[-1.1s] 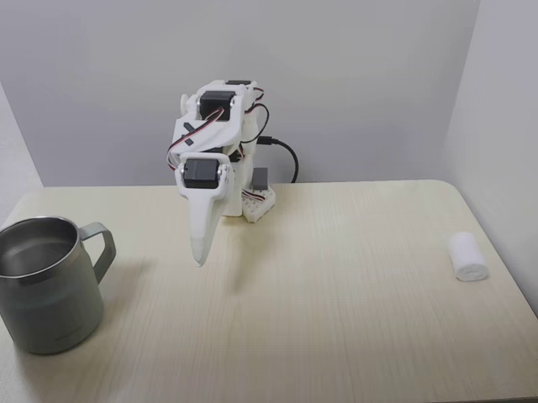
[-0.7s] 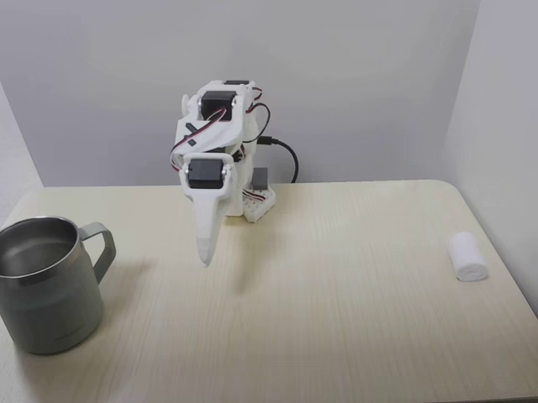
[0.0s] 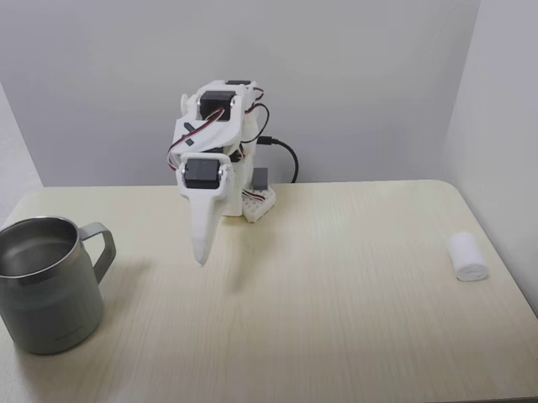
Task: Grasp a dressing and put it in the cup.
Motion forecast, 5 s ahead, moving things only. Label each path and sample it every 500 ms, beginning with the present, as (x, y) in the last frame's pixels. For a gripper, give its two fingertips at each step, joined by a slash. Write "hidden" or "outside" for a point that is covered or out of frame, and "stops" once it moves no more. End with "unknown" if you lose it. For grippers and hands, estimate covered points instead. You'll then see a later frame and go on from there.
white gauze roll: (467, 256) (467, 256) (467, 256) (467, 256) (467, 256) (465, 257) (457, 257) (471, 224) (400, 159) (187, 94) (39, 122)
white robot gripper: (202, 266)/(201, 262) (211, 187)/(210, 184) (292, 193)/(314, 180) (378, 205)/(425, 181) (424, 235)/(483, 225) (435, 267)/(487, 259) (443, 264)/(470, 257) (456, 229)/(486, 221) (387, 166)/(423, 158) (188, 104)/(188, 99) (43, 124)/(29, 119)

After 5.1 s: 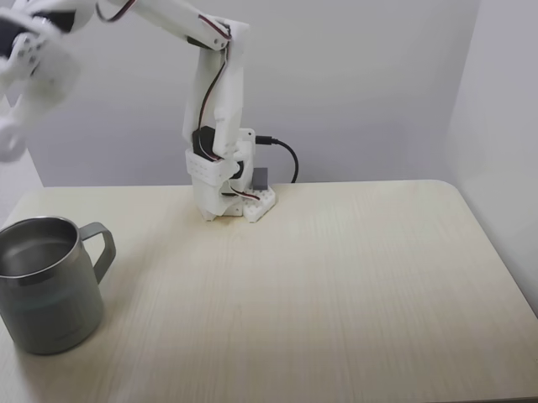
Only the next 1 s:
white gauze roll: (11, 138) (9, 187) hidden
white robot gripper: (13, 138)/(0, 132) (14, 187)/(0, 181) (8, 210)/(0, 187)

